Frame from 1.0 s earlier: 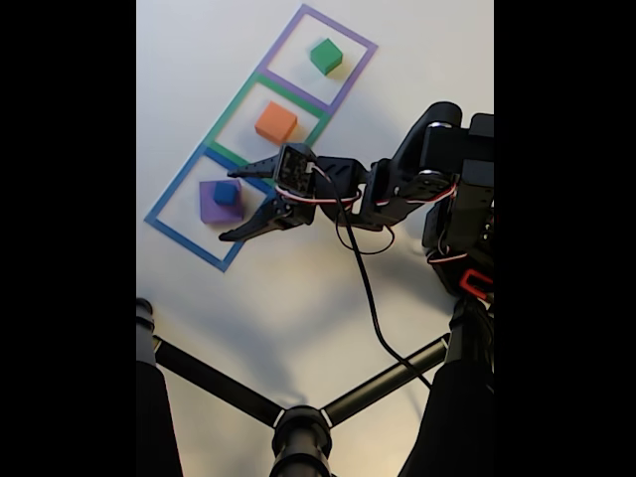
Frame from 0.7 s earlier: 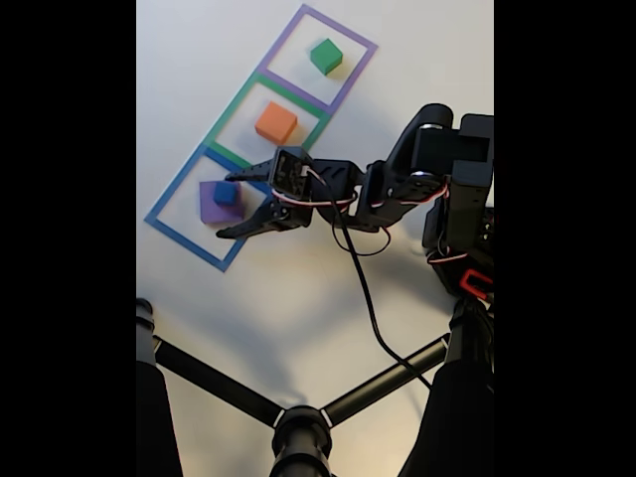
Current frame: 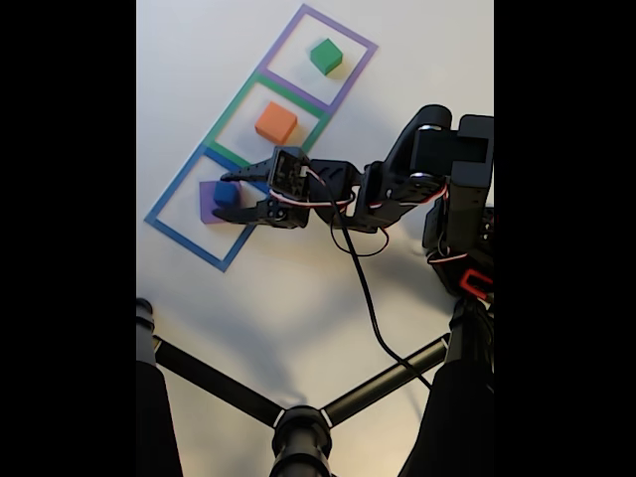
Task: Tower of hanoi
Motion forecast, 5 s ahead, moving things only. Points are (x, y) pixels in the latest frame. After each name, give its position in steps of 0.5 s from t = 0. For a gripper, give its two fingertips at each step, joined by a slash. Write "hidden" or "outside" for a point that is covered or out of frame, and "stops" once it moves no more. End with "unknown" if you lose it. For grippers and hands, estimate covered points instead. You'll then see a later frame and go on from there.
small blue cube: (226, 193) (227, 193) (227, 193) (199, 178) (237, 79) hidden hidden hidden (346, 16) (343, 22) (336, 27)
black robot gripper: (221, 178)/(213, 213) (222, 180)/(217, 205) (223, 181)/(217, 205) (200, 165)/(191, 190) (244, 64)/(229, 94) outside outside outside (355, 9)/(334, 22) (352, 14)/(330, 28) (345, 20)/(323, 33)

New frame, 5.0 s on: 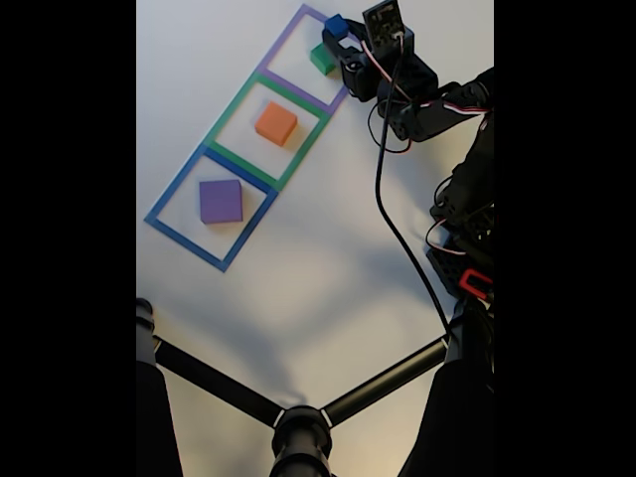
small blue cube: (336, 27) (331, 35) (332, 41) stops
black robot gripper: (345, 20)/(323, 33) (340, 27)/(318, 41) (341, 33)/(320, 47) (341, 37)/(318, 51) (340, 33)/(305, 54) (347, 0)/(307, 4) outside (412, 0)/(381, 68) (367, 5)/(340, 106) (348, 32)/(315, 117) (328, 59)/(291, 128)

